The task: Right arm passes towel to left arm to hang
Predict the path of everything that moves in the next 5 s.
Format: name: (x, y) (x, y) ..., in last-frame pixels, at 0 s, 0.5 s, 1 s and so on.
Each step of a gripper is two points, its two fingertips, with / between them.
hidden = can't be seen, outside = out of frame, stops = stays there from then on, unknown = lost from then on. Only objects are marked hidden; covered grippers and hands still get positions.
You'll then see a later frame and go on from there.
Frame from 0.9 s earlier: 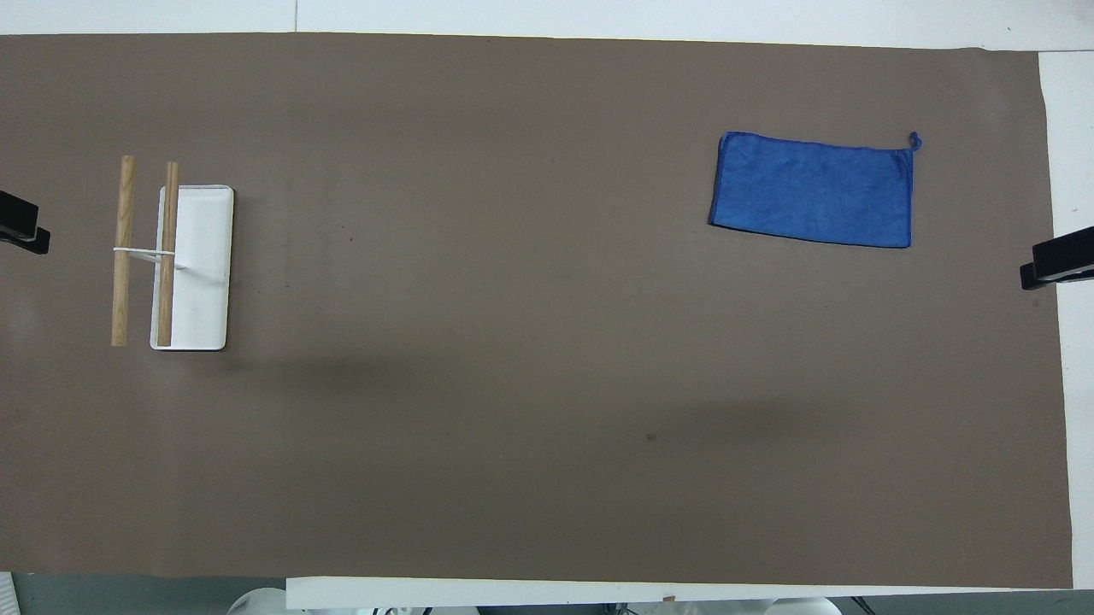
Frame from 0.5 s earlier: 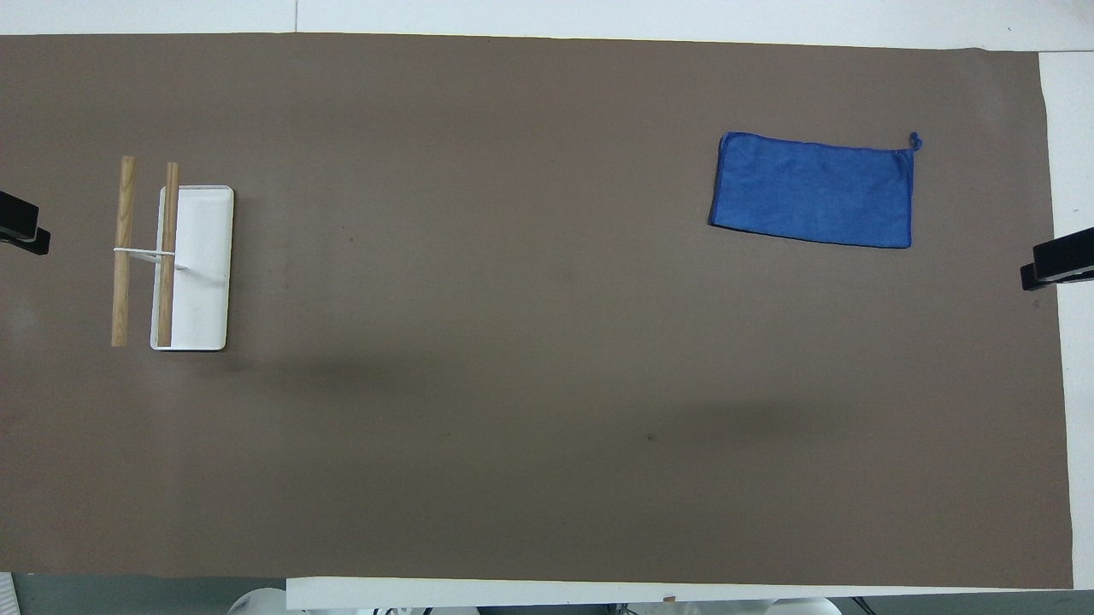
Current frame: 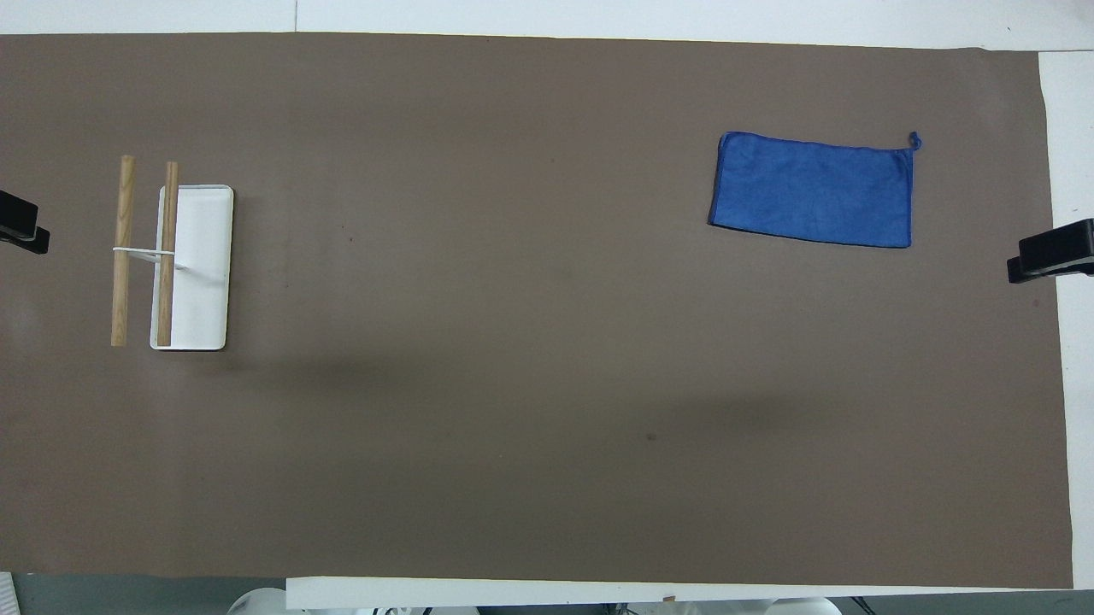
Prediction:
blue towel: (814, 190) (814, 190) (814, 190) (814, 190) (814, 190) (812, 190) (802, 196) (758, 215) (596, 237) (459, 269) (409, 290)
robot's left gripper: (26, 238)/outside (26, 238)/outside (26, 238)/outside (26, 238)/outside (26, 238)/outside (26, 240)/outside (23, 248)/outside (33, 255)/outside (152, 202)/(73, 253) (301, 195)/(259, 263) (380, 237)/(347, 300)
robot's right gripper: outside/(1014, 271) (968, 203)/(889, 205) (881, 205)/(817, 207) (856, 215)/(802, 217) (849, 218)/(799, 220) (837, 220)/(805, 221) (824, 226)/(822, 226) (789, 215)/(787, 215) (608, 227)/(606, 225) (471, 245)/(469, 242) (425, 266)/(423, 263)

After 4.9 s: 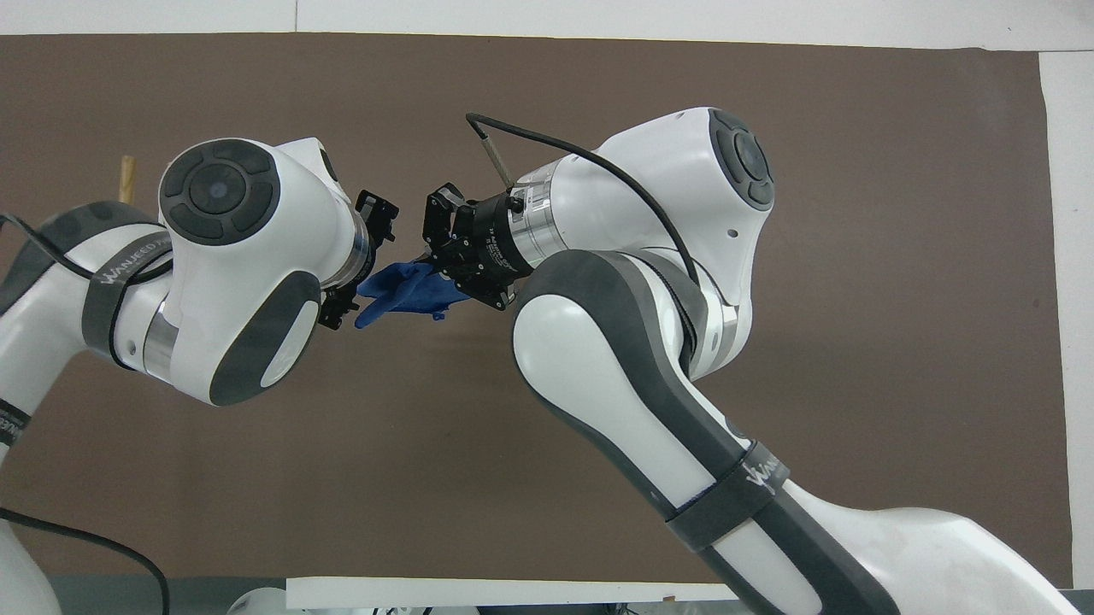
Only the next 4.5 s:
blue towel: (408, 290) (412, 287) (412, 287) (357, 267) (289, 257) (200, 249) (131, 241) (152, 239) (166, 237) (166, 237)
robot's left gripper: (375, 231)/(342, 295) (376, 256)/(358, 290) (370, 272)/(369, 274) (314, 227)/(313, 229) (230, 189)/(229, 190) (51, 177)/(49, 178) outside (22, 214)/outside outside outside
robot's right gripper: (423, 267)/(421, 264) (427, 264)/(425, 261) (427, 265)/(425, 262) (438, 272)/(422, 251) (587, 216)/(528, 171) (775, 171)/(707, 149) (948, 170)/(864, 153) (1046, 221)/(950, 209) (1067, 249)/(970, 240) (1069, 264)/(967, 262)

